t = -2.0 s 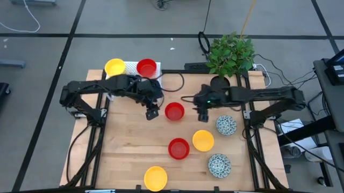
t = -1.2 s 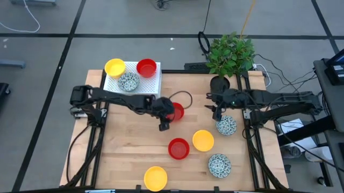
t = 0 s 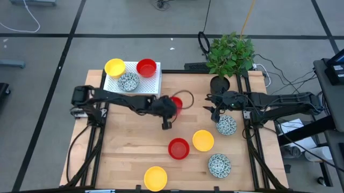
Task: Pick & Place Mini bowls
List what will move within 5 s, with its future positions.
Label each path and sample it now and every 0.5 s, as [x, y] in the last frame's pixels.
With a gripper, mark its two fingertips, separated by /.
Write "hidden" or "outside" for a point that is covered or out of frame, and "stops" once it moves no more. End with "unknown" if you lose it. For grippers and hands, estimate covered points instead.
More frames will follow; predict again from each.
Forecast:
red bowl: [173, 106] [161, 69] [155, 69] [150, 68] [145, 68] stops
blue patterned bowl: [226, 125] [226, 125] [226, 125] [226, 125] [226, 125] [226, 125] [226, 125] [226, 125] [226, 125] [222, 123] [216, 119]
robot's left gripper: [175, 114]/[175, 114] [165, 77]/[165, 78] [150, 68]/[150, 69] [150, 72]/[150, 72] [149, 72]/[151, 74] [151, 72]/[154, 77] [149, 66]/[154, 72] [155, 71]/[159, 77] [158, 73]/[162, 79] [160, 77]/[163, 82] [159, 76]/[163, 82]
robot's right gripper: [203, 106]/[205, 99] [202, 104]/[204, 97] [201, 102]/[204, 96] [202, 99]/[205, 93] [202, 99]/[205, 93] [202, 99]/[205, 93] [203, 100]/[206, 95] [217, 124]/[220, 119] [218, 133]/[220, 128] [219, 133]/[220, 127] [219, 131]/[219, 130]

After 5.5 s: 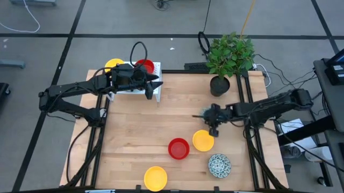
blue patterned bowl: [210, 115] [187, 112] [171, 117] [172, 117] [172, 117] [172, 117] [172, 117] [172, 117] [169, 114] [167, 112] [171, 96]
robot's left gripper: [159, 76]/[163, 82] [160, 77]/[163, 82] [160, 77]/[163, 82] [159, 76]/[163, 80] [165, 76]/[169, 80] [175, 99]/[178, 104] [167, 109]/[169, 117] [168, 118]/[167, 125] [167, 120]/[166, 126] [165, 121]/[165, 121] [171, 106]/[171, 107]
robot's right gripper: [204, 123]/[204, 123] [182, 120]/[182, 119] [170, 125]/[170, 125] [170, 128]/[170, 125] [176, 122]/[176, 116] [201, 108]/[200, 102] [219, 105]/[219, 100] [220, 108]/[220, 103] [213, 111]/[213, 107] stops

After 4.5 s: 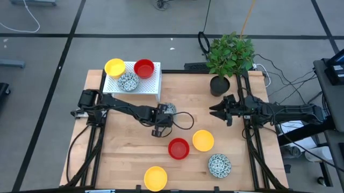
blue patterned bowl: [167, 112] [171, 96] [134, 69] [128, 78] [128, 79] stops
robot's left gripper: [165, 121]/[165, 121] [171, 106]/[171, 107] [138, 78]/[138, 78] [130, 87]/[130, 88] [133, 88]/[133, 88] [132, 84]/[134, 88] [143, 93]/[147, 99] [148, 145]/[149, 153] [147, 166]/[149, 173] [148, 164]/[151, 171] [149, 167]/[149, 168]

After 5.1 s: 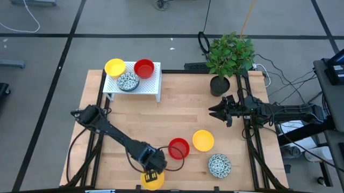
yellow bowl: [153, 177] [154, 135] [129, 79] [124, 68] [119, 56] [116, 60] [114, 62] [115, 63] [115, 64] [119, 62] hidden
robot's left gripper: [150, 166]/[150, 166] [150, 125]/[150, 125] [121, 73]/[121, 73] [111, 60]/[111, 60] [108, 58]/[108, 58] [106, 68]/[106, 68] [108, 71]/[108, 70] [108, 71]/[108, 71] [108, 72]/[110, 68] [116, 61]/[120, 55] [143, 55]/[147, 53]
robot's right gripper: [210, 112]/[209, 109] [210, 112]/[209, 108] [210, 107]/[210, 103] [210, 103]/[211, 99] [210, 103]/[211, 99] [212, 106]/[212, 102] [212, 111]/[211, 106] stops

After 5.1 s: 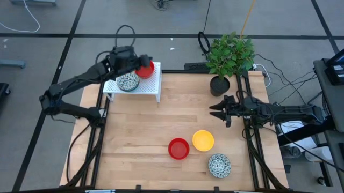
yellow bowl: [203, 140] [203, 140] [203, 140] [203, 140] [204, 140] [191, 132] [178, 125] [171, 124] [165, 123] stops
robot's left gripper: [148, 58]/[152, 57] [161, 84]/[164, 86] [158, 97]/[161, 100] [158, 99]/[161, 103] [158, 106]/[160, 109] [158, 107]/[161, 110] [161, 109]/[163, 113] [161, 113]/[163, 117] [156, 119]/[158, 123] [161, 126]/[160, 132] [162, 129]/[161, 134]
robot's right gripper: [210, 112]/[210, 107] [207, 119]/[208, 115] [207, 131]/[208, 127] [206, 135]/[207, 130] [204, 134]/[204, 133] [193, 122]/[193, 122] [171, 116]/[171, 116] [167, 115]/[167, 113] [176, 113]/[178, 108] [196, 111]/[198, 106] [206, 111]/[208, 106]

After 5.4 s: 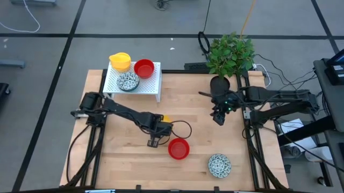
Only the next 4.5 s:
yellow bowl: [162, 123] [154, 97] [131, 65] [121, 56] [118, 54] [120, 57] [121, 60] hidden hidden [119, 61]
robot's left gripper: [159, 133]/[159, 133] [160, 113]/[160, 113] [140, 70]/[141, 70] [126, 57]/[126, 57] [127, 58]/[128, 58] [128, 58]/[129, 58] [128, 60]/[129, 60] [125, 54]/[132, 55] [152, 86]/[156, 90] [162, 118]/[165, 125]

